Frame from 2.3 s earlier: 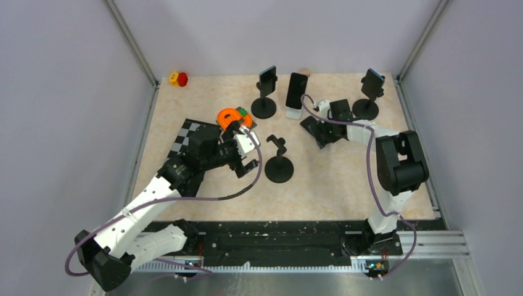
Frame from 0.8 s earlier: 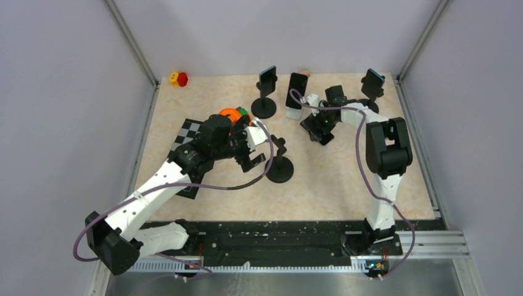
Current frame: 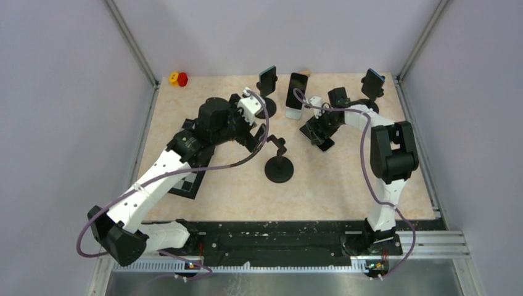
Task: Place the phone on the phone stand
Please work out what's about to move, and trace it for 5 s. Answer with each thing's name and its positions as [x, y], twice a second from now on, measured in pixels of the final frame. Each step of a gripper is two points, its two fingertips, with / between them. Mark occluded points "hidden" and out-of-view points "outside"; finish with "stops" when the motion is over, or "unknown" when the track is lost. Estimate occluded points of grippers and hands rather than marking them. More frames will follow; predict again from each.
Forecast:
black smartphone: [317, 135] [319, 125] [318, 124] [317, 124] [317, 126] [313, 127] [309, 128] [299, 122] [294, 115] [292, 115] [288, 115]
left gripper: [252, 150]/[266, 128] [271, 122]/[284, 112] [288, 117]/[299, 109] [304, 117]/[312, 111] [307, 121]/[314, 117] [307, 125]/[311, 121] [302, 127]/[305, 122] [294, 125]/[297, 121] [291, 118]/[294, 114] [291, 113]/[295, 109] [288, 111]/[291, 107]
right gripper: [312, 143]/[320, 128] [314, 133]/[324, 122] [313, 132]/[326, 122] [311, 133]/[326, 123] [313, 131]/[327, 123] [316, 136]/[329, 125] [309, 141]/[319, 130] [298, 137]/[305, 131] [290, 132]/[296, 127] stops

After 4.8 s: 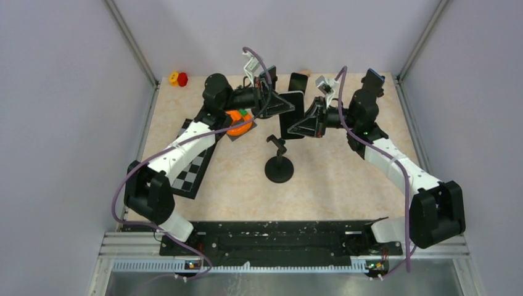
black smartphone: [292, 115] [282, 115] [265, 124] [255, 142] [253, 146] [253, 146] [255, 147] [260, 147] [272, 144] [283, 146] [288, 147]
black round-base phone stand: [279, 161] [279, 161] [279, 161] [279, 161] [279, 161] [283, 161] [289, 160] [291, 160] [293, 159] [297, 159] [298, 158]
left gripper: [292, 111]/[295, 107] [283, 110]/[285, 106] [267, 120]/[269, 117] [258, 140]/[260, 136] [256, 145]/[258, 141] [256, 145]/[258, 142] [259, 146]/[261, 142] [262, 145]/[265, 142] [274, 143]/[277, 140] [285, 144]/[288, 141] [291, 145]/[293, 142]
right gripper: [288, 132]/[293, 128] [288, 136]/[295, 121] [285, 144]/[290, 126] [280, 151]/[285, 132] [276, 156]/[280, 141] [285, 156]/[283, 141] [297, 150]/[292, 140] [301, 149]/[298, 139] [303, 146]/[301, 139] [306, 144]/[304, 137] [308, 143]/[306, 136]

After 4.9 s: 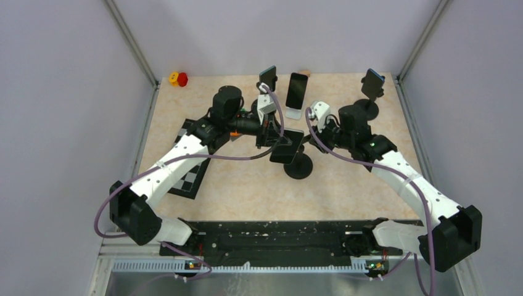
black smartphone: [287, 146] [293, 148] [303, 151] [311, 153] [314, 153] [316, 150] [312, 146] [308, 147] [305, 148] [302, 143] [297, 140]
left gripper: [289, 145]/[292, 141] [295, 146]/[298, 143] [305, 151]/[307, 147] [312, 155]/[315, 150] [315, 154]/[319, 150] [316, 152]/[320, 148] [312, 148]/[316, 144] [308, 148]/[312, 143] [306, 147]/[310, 143] [303, 142]/[306, 138] [297, 139]/[300, 135]
right gripper: [307, 143]/[306, 137] [310, 142]/[309, 135] [315, 140]/[313, 133] [318, 138]/[315, 132] [319, 138]/[316, 132] [319, 138]/[316, 132] [318, 138]/[315, 132] [316, 138]/[314, 131] [314, 137]/[311, 130] [311, 136]/[309, 130] [308, 136]/[307, 131]

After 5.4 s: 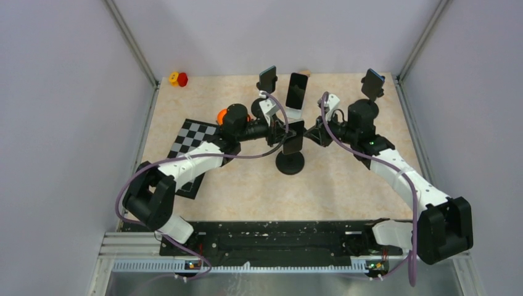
black smartphone: [293, 137] [287, 130] [287, 131] [288, 132] [287, 132] [286, 132] [285, 132] [285, 132] [285, 131] [312, 117] [328, 87]
black round-base phone stand: [291, 153] [285, 148] [284, 147] [284, 147] [283, 148] [283, 149] [283, 149] [283, 149] [284, 147] [311, 137] [326, 108]
left gripper: [293, 137]/[295, 132] [285, 132]/[288, 127] [285, 132]/[288, 127] [286, 132]/[288, 128] [285, 135]/[288, 128] [282, 141]/[287, 128] [268, 153]/[278, 136] [253, 159]/[267, 143] [251, 161]/[267, 146] [252, 160]/[270, 146] [252, 160]/[271, 147]
right gripper: [305, 136]/[306, 132] [317, 138]/[318, 134] [311, 142]/[318, 132] [303, 140]/[311, 125] [300, 136]/[306, 120] [297, 133]/[302, 116] [295, 132]/[296, 115] [288, 131]/[287, 117] [288, 129]/[290, 119] [314, 115]/[317, 107] [330, 86]/[333, 79]

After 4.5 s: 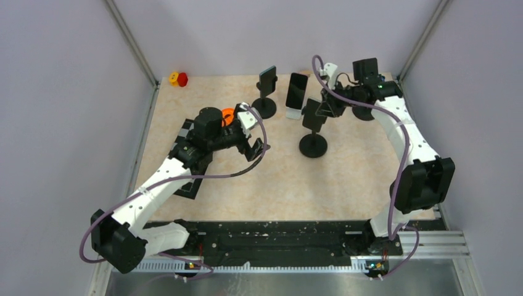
black smartphone: [315, 115] [329, 85] [332, 79] [337, 80] stops
black round-base phone stand: [314, 136] [327, 106] [328, 101] stops
left gripper: [252, 160]/[270, 146] [252, 160]/[271, 147] [252, 160]/[272, 147] [253, 160]/[273, 147] [253, 160]/[273, 147] [253, 160]/[273, 147] [253, 160]/[273, 146] [252, 160]/[273, 146] [252, 160]/[272, 146] [245, 156]/[262, 143] [233, 150]/[244, 139]
right gripper: [316, 114]/[320, 106] [331, 84]/[334, 77] [333, 78]/[337, 71] [338, 78]/[341, 72] [339, 80]/[342, 74] [338, 81]/[341, 75] [338, 81]/[341, 75] [339, 82]/[343, 72] [339, 84]/[343, 69] [340, 84]/[347, 66] [342, 81]/[353, 65]

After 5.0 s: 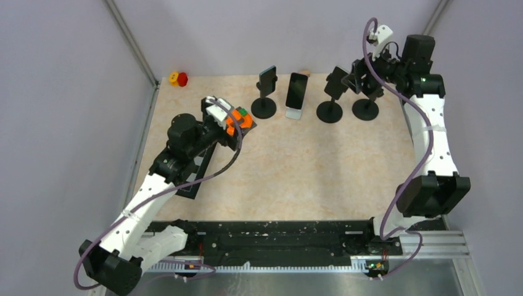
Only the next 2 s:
left gripper: [232, 150]/[242, 139] [177, 123]/[220, 130] [158, 132]/[204, 137] [153, 139]/[199, 143] [150, 141]/[197, 143]
right gripper: [342, 81]/[354, 65] [346, 113]/[359, 98] [352, 139]/[365, 130] [359, 146]/[366, 154] [364, 146]/[364, 167]

